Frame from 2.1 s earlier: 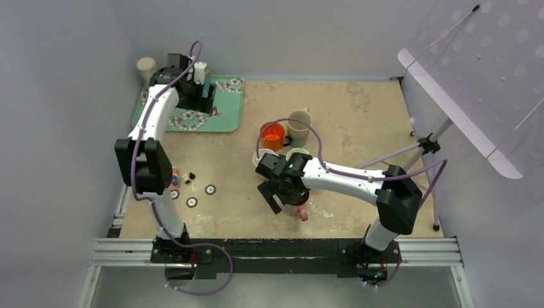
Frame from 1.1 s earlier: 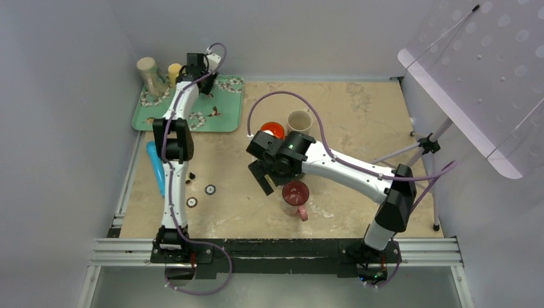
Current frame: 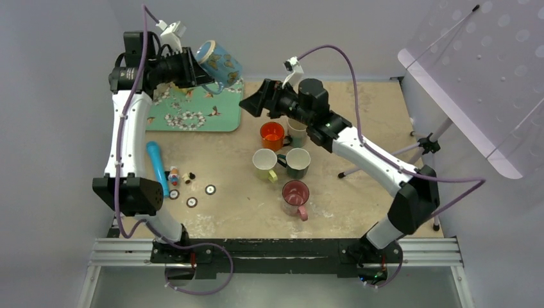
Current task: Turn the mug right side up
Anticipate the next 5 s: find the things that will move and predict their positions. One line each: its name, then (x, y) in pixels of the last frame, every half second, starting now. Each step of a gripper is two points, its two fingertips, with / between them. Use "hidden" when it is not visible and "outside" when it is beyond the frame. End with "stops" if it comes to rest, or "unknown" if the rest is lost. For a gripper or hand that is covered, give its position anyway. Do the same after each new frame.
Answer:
blue patterned mug with orange interior: (219, 65) (224, 71) (229, 84) (249, 147) (264, 196) stops
yellow mug: (178, 77) hidden (178, 77) (178, 77) (178, 77) (178, 77) (179, 79) (182, 82) (193, 85) (200, 93) (204, 104)
robot's left gripper: (210, 79)/(213, 78) (220, 91)/(223, 89) (183, 98)/(200, 91) (154, 103)/(179, 101) (160, 108)/(184, 106) (167, 108)/(191, 108) (170, 86)/(190, 89) (170, 76)/(187, 85) (177, 81)/(180, 84) (189, 97)/(191, 99) (190, 107)/(192, 108)
robot's right gripper: (240, 103)/(258, 102) (231, 77)/(233, 78) (235, 91)/(235, 91) (238, 181)/(238, 181) (258, 199)/(258, 199) (248, 209)/(261, 188) (236, 172)/(255, 150) (244, 165)/(264, 146) (248, 154)/(269, 134) stops

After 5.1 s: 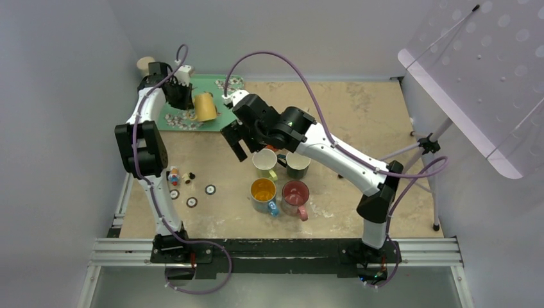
yellow mug: (205, 107) (207, 112) (209, 117) (209, 119) (213, 115) (219, 127) (232, 149) (240, 158) stops
tall cream patterned mug: (151, 76) (151, 76) (151, 76) (151, 76) hidden hidden hidden hidden hidden (155, 78) (167, 84)
robot's left gripper: (191, 107)/(194, 107) (195, 110)/(197, 110) (196, 116)/(198, 115) (197, 119)/(199, 119) (189, 122)/(201, 117) (158, 103)/(182, 101) (156, 108)/(179, 108) (153, 108)/(176, 109) (142, 89)/(164, 96) (145, 84)/(155, 90) (145, 83)/(146, 84)
robot's right gripper: (240, 150)/(263, 133) (209, 107)/(229, 104) (200, 116)/(212, 128) (203, 117)/(211, 132) (203, 114)/(204, 115) (214, 117)/(216, 117) (236, 169)/(237, 167) (236, 174)/(243, 163) (217, 158)/(234, 139) (219, 158)/(237, 139) (223, 156)/(240, 137)

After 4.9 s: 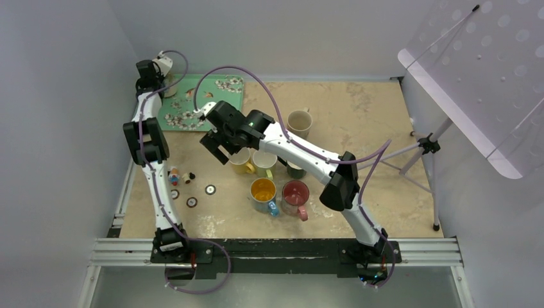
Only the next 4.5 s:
tall cream patterned mug: (167, 83) (175, 92) (185, 101) (192, 113) (199, 136) (206, 160) (230, 186) stops
robot's left gripper: (145, 82)/(146, 83) (156, 106)/(158, 107) (182, 121)/(183, 120) (194, 126)/(195, 125) (191, 131)/(205, 118) (147, 121)/(171, 112) (140, 126)/(166, 119) (138, 124)/(164, 118) (164, 116)/(191, 116) (166, 160)/(193, 161)
robot's right gripper: (222, 156)/(240, 137) (211, 152)/(230, 134) (200, 117)/(220, 114) (195, 110)/(210, 114) (199, 106)/(201, 105) (211, 161)/(212, 158) (231, 198)/(231, 196) (224, 202)/(231, 178) (267, 128)/(291, 113) (336, 140)/(363, 141)

